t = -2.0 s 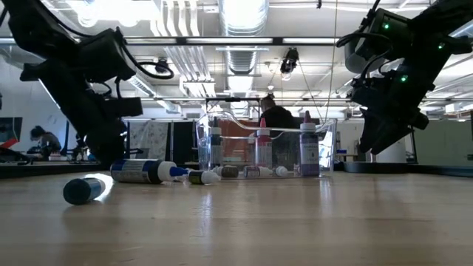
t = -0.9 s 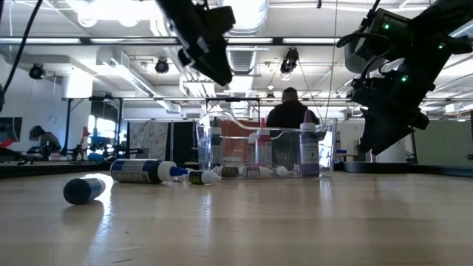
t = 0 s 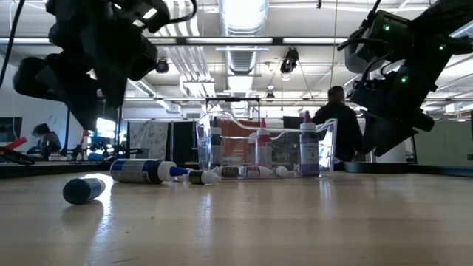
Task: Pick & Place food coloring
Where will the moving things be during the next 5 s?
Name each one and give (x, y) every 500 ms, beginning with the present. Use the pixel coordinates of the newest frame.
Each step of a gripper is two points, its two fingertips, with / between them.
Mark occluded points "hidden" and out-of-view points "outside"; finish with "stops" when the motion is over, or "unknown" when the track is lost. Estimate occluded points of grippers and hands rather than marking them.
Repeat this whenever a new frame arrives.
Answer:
teal food coloring bottle: (85, 190) (85, 190) (84, 190) (82, 190) hidden hidden (2, 196) (5, 198) (5, 197) (4, 195) hidden
robot's left gripper: (96, 124)/(116, 107) (84, 148)/(115, 140) (81, 187)/(112, 185) (83, 200)/(95, 201) (85, 183)/(85, 183) outside/(30, 138) outside/(35, 163) outside/(28, 187) outside/(22, 208) (91, 181)/(98, 179) (221, 78)/(224, 75)
robot's right gripper: (365, 153)/(376, 155) (362, 151)/(373, 152) (363, 152)/(372, 152) (363, 152)/(372, 152) (363, 152)/(372, 152) (362, 151)/(371, 151) (361, 151)/(370, 149) (362, 151)/(370, 149) (363, 151)/(371, 150) (361, 150)/(369, 148) (350, 138)/(357, 136)

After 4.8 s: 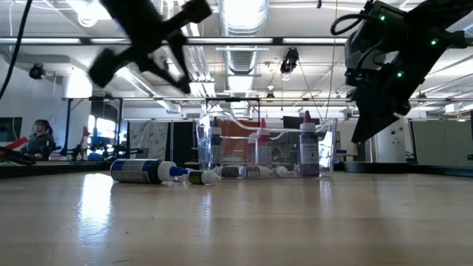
large blue food coloring bottle: (146, 171) (146, 171) (146, 171) (146, 171) (146, 171) (161, 145) (186, 101) (211, 57) (215, 97) (217, 129) (214, 140)
robot's left gripper: (184, 86)/(188, 83) (229, 79)/(239, 71) (187, 84)/(197, 77) (174, 140)/(168, 144) (176, 167)/(166, 173) (169, 175)/(160, 180) (170, 163)/(165, 166) (216, 42)/(222, 39) (217, 77)/(223, 74) (218, 110)/(224, 107) (214, 120)/(221, 118)

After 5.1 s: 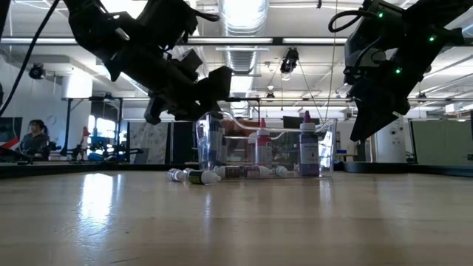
small pink food coloring bottle: (177, 175) (177, 175) (177, 175) (177, 175) (177, 175) (179, 175) (180, 175) (186, 161) (178, 124) (222, 73) (282, 171)
robot's left gripper: (214, 118)/(221, 116) (209, 120)/(220, 116) (208, 92)/(219, 87) (164, 114)/(169, 110) (173, 160)/(168, 166) (182, 168)/(176, 174) (178, 173)/(174, 175) (166, 173)/(167, 173) (174, 133)/(175, 132) (214, 74)/(216, 72) (200, 73)/(206, 69)
robot's right gripper: (353, 141)/(360, 140) (353, 140)/(360, 140) (353, 141)/(360, 140) (353, 141)/(360, 140) (354, 143)/(361, 142) (353, 142)/(362, 142) (354, 143)/(362, 142) (356, 145)/(364, 144) (358, 148)/(366, 147) stops

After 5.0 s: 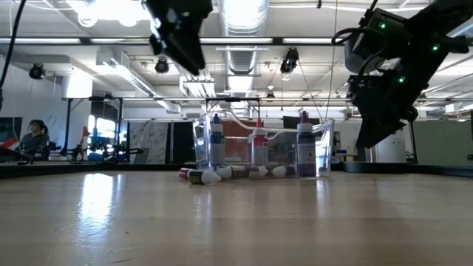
small green food coloring bottle: (203, 177) (203, 177) (203, 177) (173, 179) (138, 177) (161, 176) (180, 175) (176, 176) (184, 175) (186, 176) (188, 176)
small pink food coloring bottle: (282, 171) (285, 171) (289, 171) stops
robot's left gripper: (200, 73)/(206, 69) (204, 129)/(197, 131) (214, 169)/(208, 176) (206, 175)/(200, 180) (190, 175)/(187, 181) (120, 145)/(138, 142) (157, 170)/(175, 163) (166, 177)/(184, 172) (169, 167)/(181, 166) (188, 157)/(199, 151) (199, 149)/(194, 153)
robot's right gripper: (359, 148)/(366, 147) (357, 148)/(365, 147) (360, 151)/(367, 150) (360, 151)/(367, 150) (359, 150)/(367, 150) (359, 151)/(367, 149) (354, 150)/(363, 149) (359, 154)/(367, 153) (362, 157)/(370, 156) stops

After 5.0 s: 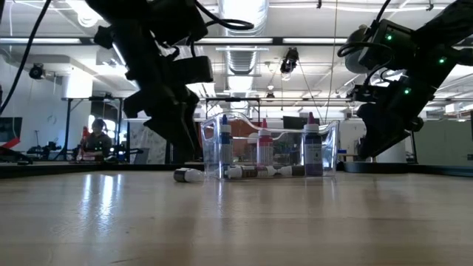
small green food coloring bottle: (188, 176) (188, 176) (182, 169) (177, 162) (217, 122) (271, 150) (279, 171) stops
small red food coloring bottle: (191, 174) (191, 174) (191, 174) (191, 174) (191, 174) (191, 174) (191, 174) (191, 174) (191, 174) (198, 174) (201, 174)
robot's left gripper: (199, 149)/(194, 153) (202, 169)/(194, 175) (195, 179)/(187, 185) (186, 183)/(184, 185) (236, 89)/(236, 88) (262, 92)/(268, 90) (209, 83)/(214, 81) (183, 100)/(188, 97) (179, 142)/(178, 144) (200, 172)/(196, 176) (196, 178)/(194, 179)
robot's right gripper: (363, 158)/(371, 156) (363, 158)/(371, 156) (363, 158)/(371, 156) (363, 158)/(371, 156) (366, 161)/(373, 160) (366, 162)/(372, 160) (362, 159)/(368, 158) (359, 158)/(369, 160) (350, 150)/(364, 155) (344, 143)/(357, 149) (344, 143)/(357, 149)

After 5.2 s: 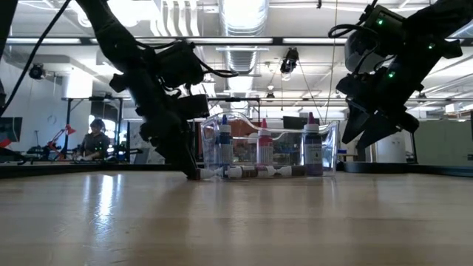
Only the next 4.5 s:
small red food coloring bottle: (201, 174) (221, 124) (243, 101) (265, 171) stops
robot's left gripper: (195, 178)/(194, 179) (183, 117)/(184, 116) (240, 83)/(242, 80) (222, 66)/(229, 65) (184, 32)/(191, 26) (167, 29)/(169, 16) (141, 36)/(141, 21) (138, 44)/(135, 29) (135, 88)/(134, 74) (127, 98)/(127, 85)
robot's right gripper: (345, 143)/(357, 149) (345, 144)/(356, 148) (346, 144)/(356, 148) (346, 145)/(355, 147) (332, 123)/(343, 130) (342, 87)/(347, 101) (371, 51)/(370, 69) (369, 40)/(363, 61) (363, 73)/(361, 92) (376, 50)/(368, 72)

